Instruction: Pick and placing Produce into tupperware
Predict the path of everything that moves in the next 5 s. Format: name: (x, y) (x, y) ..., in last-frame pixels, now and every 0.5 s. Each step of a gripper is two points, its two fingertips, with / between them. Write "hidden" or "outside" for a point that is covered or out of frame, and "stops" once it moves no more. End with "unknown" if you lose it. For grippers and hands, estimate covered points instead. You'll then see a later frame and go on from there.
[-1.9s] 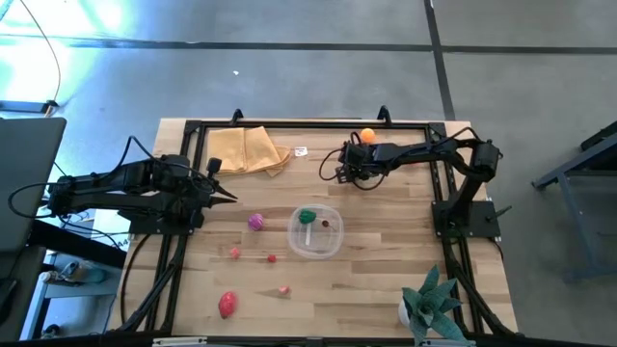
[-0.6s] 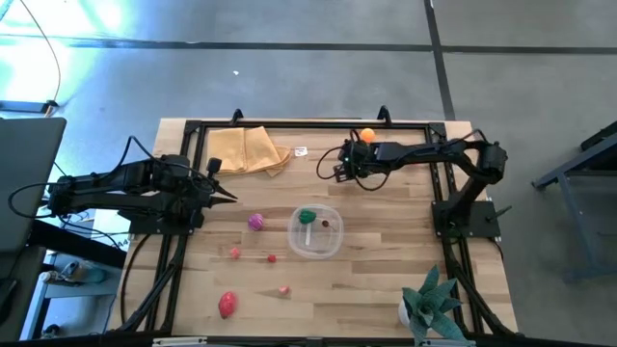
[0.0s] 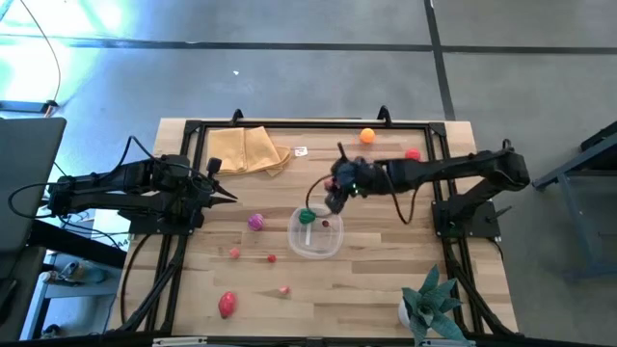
small red strawberry: (329, 185) (323, 203) hidden hidden hidden hidden (319, 228) stops
robot's right gripper: (326, 189)/(331, 182) (320, 213)/(324, 205) (318, 226)/(321, 218) (317, 235)/(320, 226) (316, 236)/(319, 228) (316, 238)/(320, 227) (317, 223)/(323, 212) (369, 164)/(381, 161) (399, 157)/(412, 158) (410, 148)/(423, 149) (408, 163)/(419, 167)

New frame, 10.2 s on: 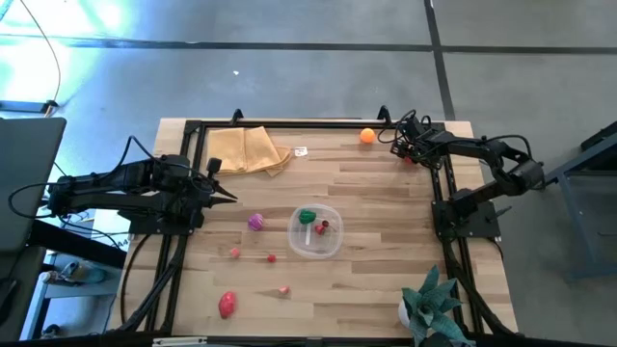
red apple: (410, 155) (410, 153) (411, 151) (382, 157) (354, 163) (330, 182) (316, 206) (316, 220) (320, 221) stops
robot's right gripper: (404, 156)/(416, 160) (402, 156)/(414, 161) (402, 152)/(414, 157) (384, 145)/(396, 147) (348, 156)/(354, 151) (321, 193)/(324, 182) (309, 218)/(313, 204) (311, 229)/(316, 215) (315, 229)/(321, 215) stops

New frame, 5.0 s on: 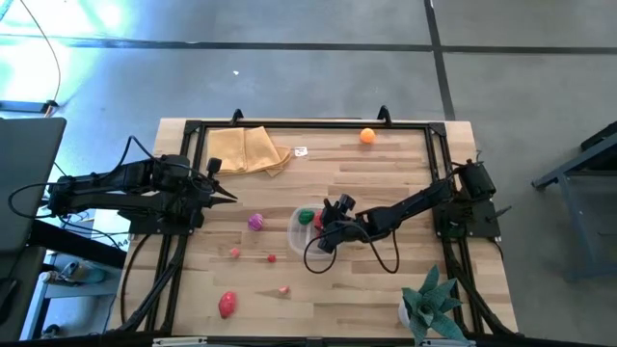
potted succulent plant: (430, 307) (430, 307) (430, 307) (430, 307) (437, 301) (440, 301) (445, 299) stops
robot's right gripper: (315, 227)/(323, 212) (312, 218)/(322, 203) (339, 149)/(356, 141) (356, 118)/(373, 119) (355, 124)/(371, 128) (357, 124)/(373, 126) (361, 129)/(377, 131) (360, 131)/(375, 133) stops

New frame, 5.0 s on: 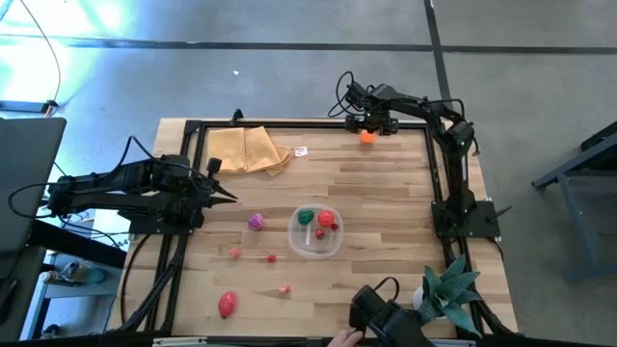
robot's right gripper: (358, 135)/(378, 137) (358, 136)/(378, 137) (358, 136)/(378, 137) (358, 136)/(377, 138) (358, 137)/(377, 139) (358, 137)/(377, 139) (358, 140)/(375, 142) (358, 139)/(372, 141) (360, 139)/(372, 141) (356, 133)/(369, 134) (342, 130)/(354, 126)

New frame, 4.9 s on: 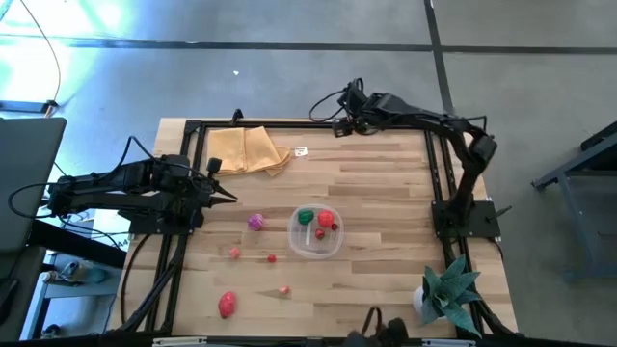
orange fruit: hidden (328, 150) (318, 188) (310, 217) hidden hidden (310, 230) stops
robot's right gripper: (346, 129)/(358, 126) (326, 150)/(335, 140) (312, 207)/(315, 192) (310, 229)/(314, 214) (310, 237)/(314, 223) (311, 240)/(314, 226) (310, 241)/(313, 225) (309, 242)/(313, 223) (316, 226)/(323, 204) (351, 211)/(360, 195) (353, 191)/(357, 180)

